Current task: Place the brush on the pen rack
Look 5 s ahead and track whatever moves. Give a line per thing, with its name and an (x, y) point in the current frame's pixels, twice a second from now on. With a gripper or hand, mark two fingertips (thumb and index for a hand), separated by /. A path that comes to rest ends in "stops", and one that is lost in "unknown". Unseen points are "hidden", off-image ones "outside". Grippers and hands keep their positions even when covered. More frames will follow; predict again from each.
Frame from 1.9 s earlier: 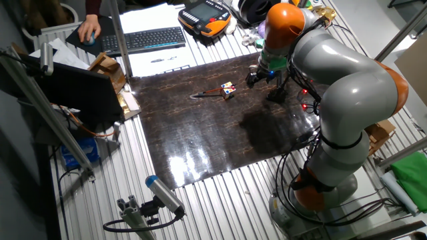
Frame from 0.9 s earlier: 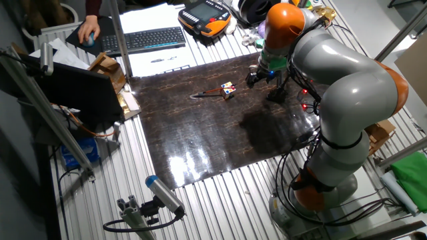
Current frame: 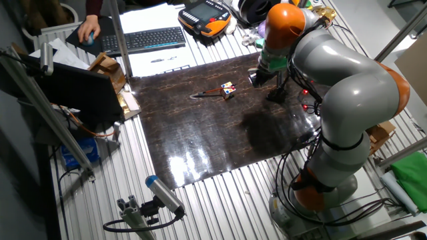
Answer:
gripper: (255, 88)/(261, 78) (256, 88)/(260, 78) (257, 89)/(260, 78) (257, 89)/(260, 78) (254, 89)/(259, 79) (249, 86)/(257, 78) (243, 85)/(255, 80) (238, 88)/(252, 83) (234, 89)/(249, 86) (231, 88)/(248, 89) (228, 86)/(245, 91)
hand: (94, 38)/(87, 40) (94, 38)/(86, 40) (94, 37)/(86, 39) (94, 37)/(86, 39) (95, 37)/(87, 38) (95, 37)/(87, 38) (95, 36)/(87, 38) (107, 29)/(100, 31) (133, 17)/(126, 20) (143, 21)/(136, 23) (143, 21)/(137, 22)

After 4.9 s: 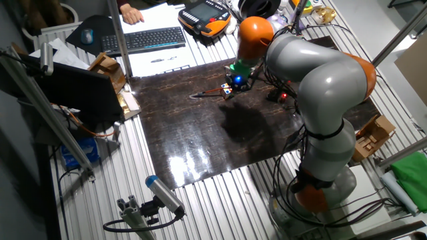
gripper: (228, 86)/(245, 91) (227, 86)/(243, 92) (227, 85)/(242, 92) (227, 83)/(242, 92) (227, 83)/(240, 93) (224, 82)/(234, 94) (219, 82)/(227, 95) (216, 83)/(221, 96) (215, 83)/(219, 97) stops

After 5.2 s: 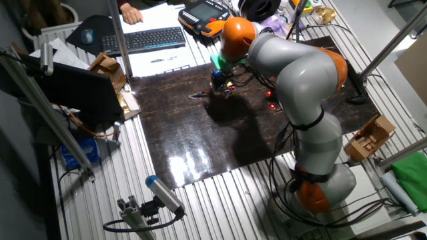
calligraphy brush: (213, 91) (213, 91) (213, 91) (213, 91) (213, 91) (213, 91) (212, 91) (212, 91) (216, 87) (219, 83) (222, 80)
gripper: (212, 83)/(216, 96) (211, 83)/(213, 96) (209, 84)/(212, 97) (209, 86)/(211, 97) (209, 87)/(211, 97) (209, 90)/(211, 95) (210, 91)/(211, 94) (210, 91)/(211, 94) (215, 85)/(216, 89) (219, 80)/(221, 83) (223, 76)/(225, 80)

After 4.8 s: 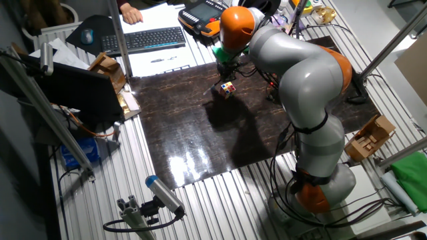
calligraphy brush: (221, 80) (224, 80) (226, 80) (226, 80) (227, 80) (231, 77) (238, 74) (245, 72) (252, 69) stops
gripper: (222, 77)/(223, 80) (225, 76)/(227, 80) (227, 76)/(229, 80) (227, 77)/(229, 80) (229, 76)/(231, 80) (233, 74)/(235, 77) (240, 70)/(242, 74) (247, 68)/(249, 71) (254, 65)/(256, 69) stops

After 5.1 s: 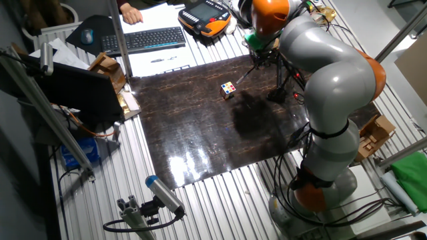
calligraphy brush: (254, 68) (255, 67) (256, 67) (257, 66) (259, 64) (261, 62) (262, 62) stops
gripper: (255, 64)/(257, 67) (256, 64)/(258, 67) (257, 63)/(259, 66) (258, 63)/(260, 66) (261, 60)/(263, 64) (263, 59)/(265, 62) (264, 58)/(266, 62) stops

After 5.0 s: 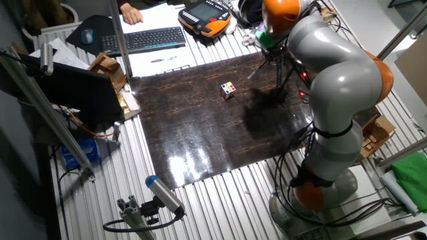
calligraphy brush: (264, 63) (265, 64) (266, 64) (266, 64) (272, 68) (279, 71) stops
gripper: (266, 60)/(268, 63) (267, 61)/(269, 64) (268, 61)/(270, 64) (268, 61)/(270, 64) (268, 60)/(273, 66) (267, 57)/(275, 68) (265, 53)/(274, 63) (262, 55)/(275, 63) (258, 58)/(272, 64) (253, 64)/(270, 67) (250, 71)/(267, 71)

